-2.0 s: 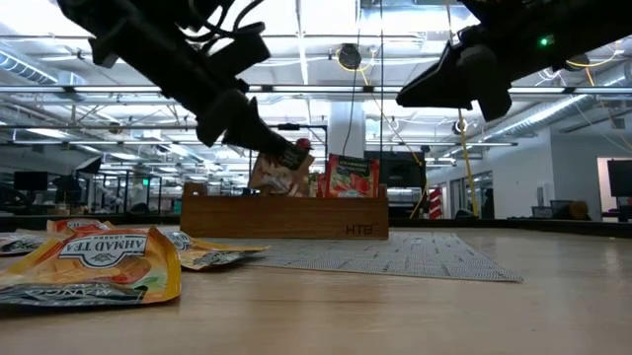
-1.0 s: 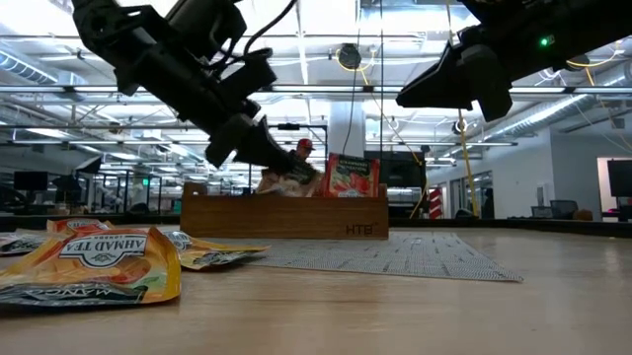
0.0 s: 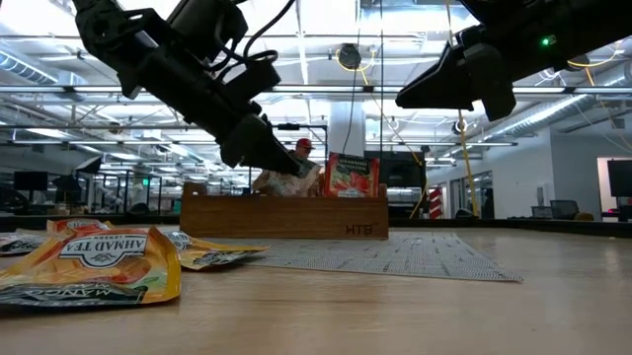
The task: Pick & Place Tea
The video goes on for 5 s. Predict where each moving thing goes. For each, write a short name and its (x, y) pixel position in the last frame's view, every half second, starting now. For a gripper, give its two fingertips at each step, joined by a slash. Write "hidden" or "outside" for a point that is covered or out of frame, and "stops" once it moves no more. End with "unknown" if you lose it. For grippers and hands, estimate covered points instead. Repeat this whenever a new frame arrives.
tan vanilla cinnamon tea packet: (290, 192) (290, 191) (291, 190) (292, 191) (297, 193) (297, 190) (296, 187) (295, 183) (291, 182) (287, 181) (284, 180)
robot's left gripper: (298, 159)/(303, 167) (297, 120)/(306, 131) (277, 171)/(277, 171) (276, 183)/(276, 183) (277, 204)/(278, 204) (289, 148)/(289, 148) (291, 125)/(291, 122) (325, 148)/(316, 155) (313, 170)/(304, 178) (289, 167)/(284, 171) (286, 164)/(285, 167)

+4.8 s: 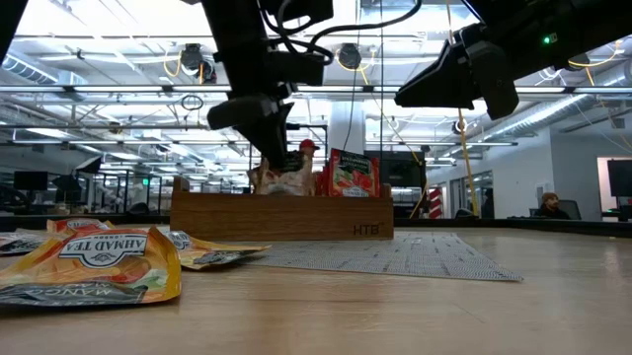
tan vanilla cinnamon tea packet: (284, 180) (283, 180) (281, 180) (283, 186) (285, 192) stops
robot's left gripper: (287, 163)/(285, 166) (285, 169)/(283, 171) (287, 163)/(286, 170) (289, 156)/(284, 171) (278, 176)/(278, 177) (279, 174)/(283, 180) (294, 176)/(296, 181) (290, 182)/(292, 182) (288, 201)/(287, 203) stops

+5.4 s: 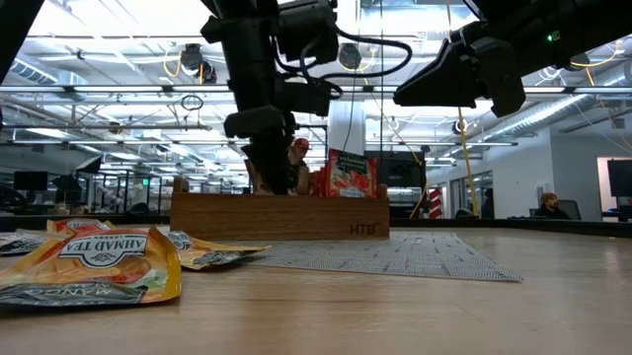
tan vanilla cinnamon tea packet: (279, 191) (278, 177) (276, 178) (274, 179) (274, 187) (274, 195) stops
red strawberry tea packet: (350, 182) (340, 183) (335, 185) stops
robot's left gripper: (281, 195)/(280, 195) (285, 180)/(285, 180) (279, 182)/(279, 183) (278, 183)/(279, 184) (272, 182)/(274, 187) (266, 176)/(268, 185) (271, 169)/(273, 177) (292, 84)/(297, 80) (267, 92)/(272, 85) (263, 75)/(267, 67) (258, 83)/(260, 76)
robot's right gripper: (391, 101)/(392, 98) (391, 101)/(392, 98) (391, 101)/(392, 98) (391, 101)/(392, 98) (391, 101)/(392, 98) (391, 101)/(392, 98) (391, 101)/(392, 98) (394, 125)/(395, 121) (357, 162)/(359, 162) (322, 193)/(323, 193) (316, 202)/(316, 202)

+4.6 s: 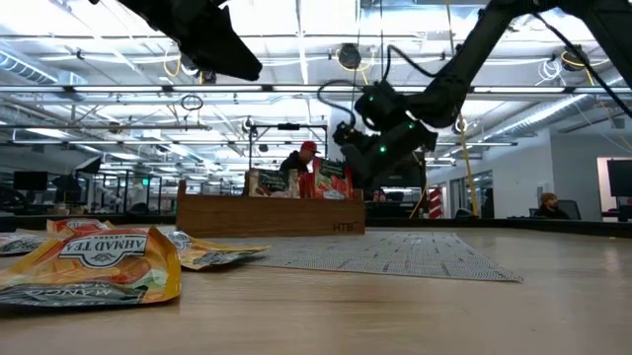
tan foil tea packet: (18, 244) (18, 244) (18, 244) (18, 244) (18, 244) (18, 244) (18, 244) (17, 244) (17, 243) (44, 219) (156, 106)
robot's left gripper: (262, 78)/(265, 70) (257, 84)/(259, 78) (256, 85)/(259, 79) (256, 86)/(258, 79) (177, 135)/(160, 126) (52, 167)/(12, 167) (20, 212)/outside (21, 247)/outside (7, 260)/outside (14, 239)/(12, 240) (154, 110)/(154, 110)
robot's right gripper: (318, 201)/(318, 201) (316, 198)/(316, 198) (333, 202)/(333, 202) (336, 192)/(336, 192) (379, 127)/(379, 127) (407, 109)/(402, 118) (413, 103)/(405, 119) (413, 104)/(405, 121) (414, 105)/(406, 122) (414, 105)/(406, 122) (411, 100)/(404, 122)

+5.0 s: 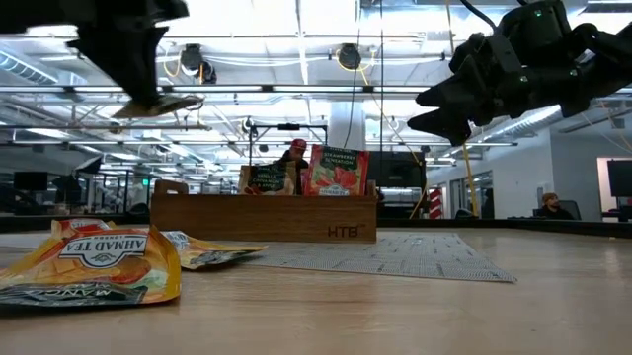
tan foil tea packet: (156, 106) (225, 101) (293, 96) (321, 79) (324, 63) (329, 61) (334, 64) (212, 242) (209, 240) (227, 243) (240, 243)
robot's left gripper: (154, 110)/(154, 110) (272, 77)/(272, 77) (313, 95)/(313, 95) (312, 66)/(312, 66) (323, 60)/(323, 60) (325, 57)/(325, 57) (328, 54)/(328, 57) (347, 27)/(348, 28) (275, 67)/(271, 64) (212, 191)/(126, 208) (257, 177)/(186, 213)
robot's right gripper: (411, 100)/(404, 122) (356, 81)/(351, 102) (344, 59)/(339, 81) (344, 63)/(339, 83) (339, 45)/(334, 65) (337, 56)/(335, 68) (342, 84)/(342, 84) (394, 90)/(394, 90) (400, 46)/(395, 50) (406, 92)/(371, 113) (406, 92)/(375, 120)

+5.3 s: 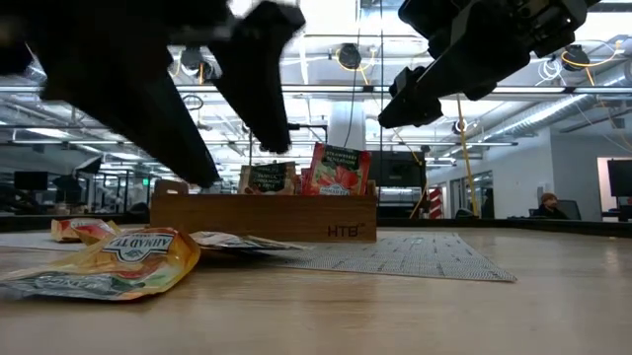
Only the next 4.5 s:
tan foil tea packet: (247, 243) (247, 243) (242, 244) (231, 244) (226, 244) (230, 241) (228, 240) (215, 243) (226, 245) (245, 243)
orange mango tea packet: (109, 266) (108, 267) (103, 267) (96, 266) (90, 265) (97, 263) (105, 258) stops
yellow tea packet: (205, 253) (205, 253) (205, 253) (205, 253) (203, 252) (197, 251) (176, 246) (157, 241) stops
robot's left gripper: (290, 159)/(229, 191) (308, 194)/(254, 246) (294, 227)/(245, 285) (246, 233)/(192, 290) (232, 242)/(182, 294) (192, 281)/(187, 285) (194, 211)/(193, 211) (247, 177)/(219, 200) (200, 233)/(202, 243) (220, 229)/(227, 245)
robot's right gripper: (409, 96)/(377, 123) (411, 99)/(380, 126) (410, 98)/(379, 125) (410, 98)/(379, 125) (410, 98)/(380, 125) (411, 98)/(380, 125) (410, 98)/(379, 125) (411, 99)/(380, 125) (413, 103)/(382, 129) (419, 110)/(385, 133)

